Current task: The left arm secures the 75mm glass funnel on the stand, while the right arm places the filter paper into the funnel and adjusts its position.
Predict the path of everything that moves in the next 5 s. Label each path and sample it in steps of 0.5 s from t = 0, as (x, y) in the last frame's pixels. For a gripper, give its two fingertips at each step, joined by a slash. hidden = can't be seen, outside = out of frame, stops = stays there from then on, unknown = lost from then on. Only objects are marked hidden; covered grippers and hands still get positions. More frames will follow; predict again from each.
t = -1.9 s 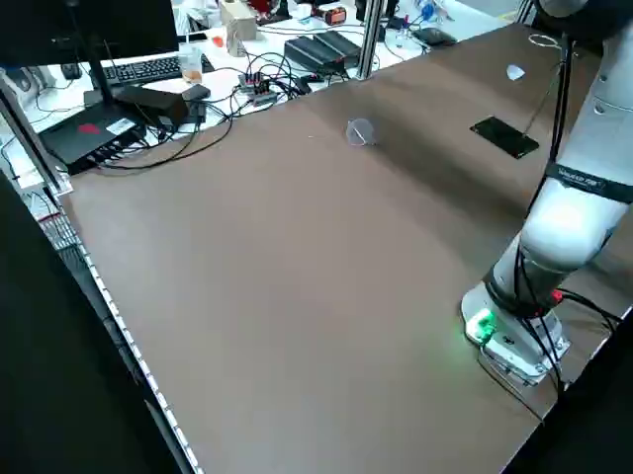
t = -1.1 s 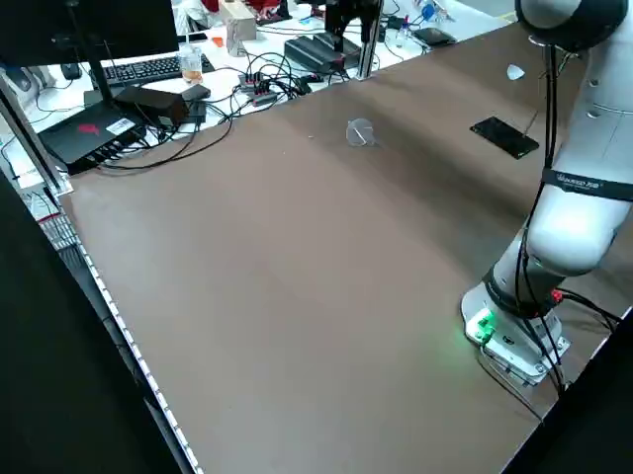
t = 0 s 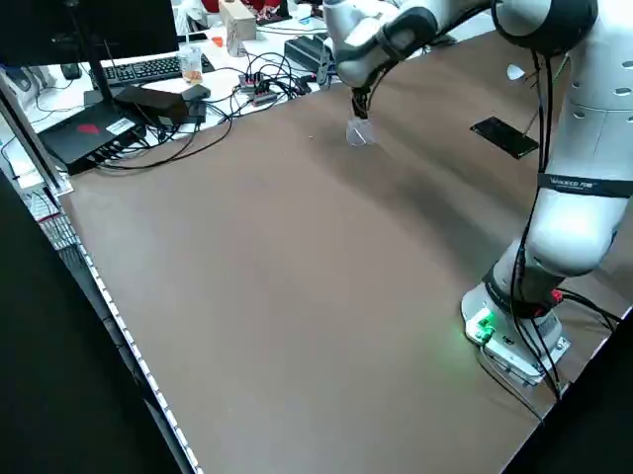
clear glass funnel: (360, 132) (360, 132) (360, 132) (360, 132) (360, 132) (361, 132) (361, 130) (361, 129) (361, 126) (365, 112) (376, 96)
white filter paper cone: (514, 72) (514, 72) (514, 72) (514, 72) (514, 72) (514, 72) (514, 72) (514, 72) (516, 71) (526, 63) (534, 57)
left gripper: (343, 103)/(362, 118) (350, 116)/(370, 128) (351, 120)/(370, 131) (353, 119)/(369, 130) (356, 119)/(368, 127) (359, 119)/(367, 125) (360, 119)/(366, 124) (360, 118)/(366, 123) (360, 116)/(366, 121) (366, 101)/(372, 106) (376, 84)/(382, 89)
right gripper: (529, 87)/(537, 72) (512, 84)/(519, 70) (501, 88)/(510, 71) (494, 90)/(506, 72) (491, 91)/(504, 72) (491, 92)/(504, 73) (491, 92)/(503, 73) (491, 92)/(503, 73) (492, 91)/(505, 72) (506, 85)/(517, 66) (524, 72)/(534, 55)

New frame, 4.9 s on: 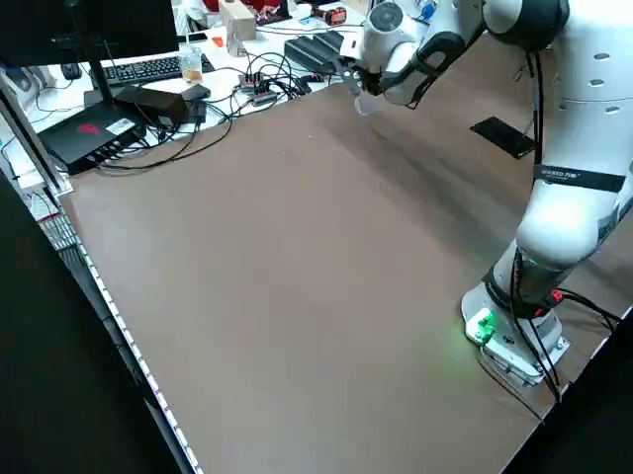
clear glass funnel: (369, 102) (395, 81) (413, 68) (428, 58) (444, 47) (447, 45) (448, 45) (446, 47) (441, 50) stops
white filter paper cone: (534, 57) hidden hidden hidden (568, 15) hidden hidden hidden hidden hidden hidden
left gripper: (370, 91)/(376, 96) (393, 67)/(399, 71) (408, 53)/(414, 57) (421, 42)/(426, 45) (433, 30)/(438, 33) (438, 28)/(443, 31) (441, 27)/(446, 29) (442, 29)/(448, 30) stops
right gripper: (515, 81)/(526, 62) (547, 48)/(556, 35) (558, 34)/(565, 25) (563, 26)/(568, 19) (568, 17)/(572, 13) outside outside outside outside outside (543, 70)/(556, 53)

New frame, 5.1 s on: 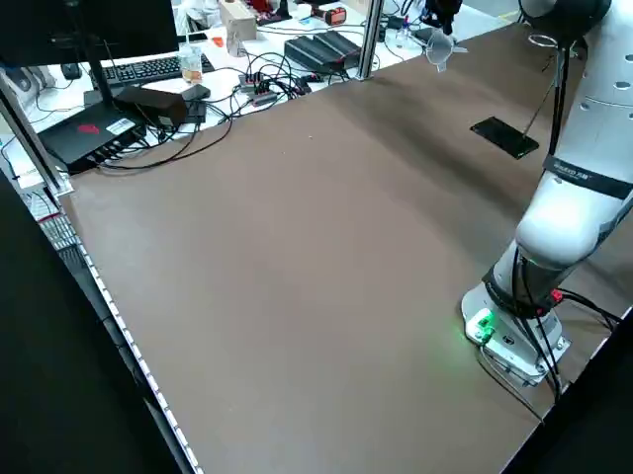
clear glass funnel: (441, 48) (460, 32) (478, 15) hidden hidden hidden hidden hidden (548, 6) (545, 9) (541, 11)

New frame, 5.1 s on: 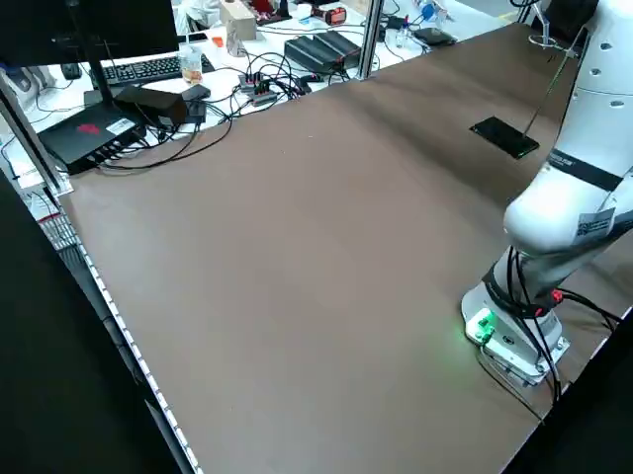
clear glass funnel: (540, 12) (539, 24) (539, 33) (539, 39) stops
left gripper: outside (534, 12)/(543, 15) (534, 16)/(543, 19) (534, 23)/(544, 25) (532, 29)/(545, 30) (522, 36)/(547, 32) (505, 37)/(537, 32) (478, 30)/(511, 31) (452, 28)/(486, 31) (430, 34)/(464, 34) (408, 41)/(441, 37)

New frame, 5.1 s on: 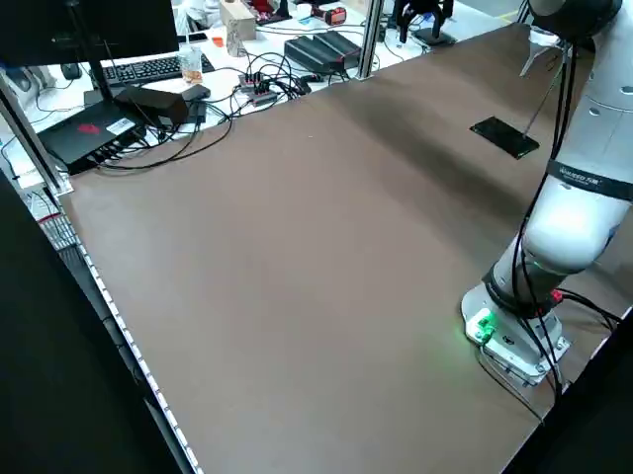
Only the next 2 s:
left gripper: (403, 42)/(435, 38) (395, 40)/(423, 37) (385, 40)/(412, 37) (378, 41)/(405, 39) (374, 42)/(399, 40)

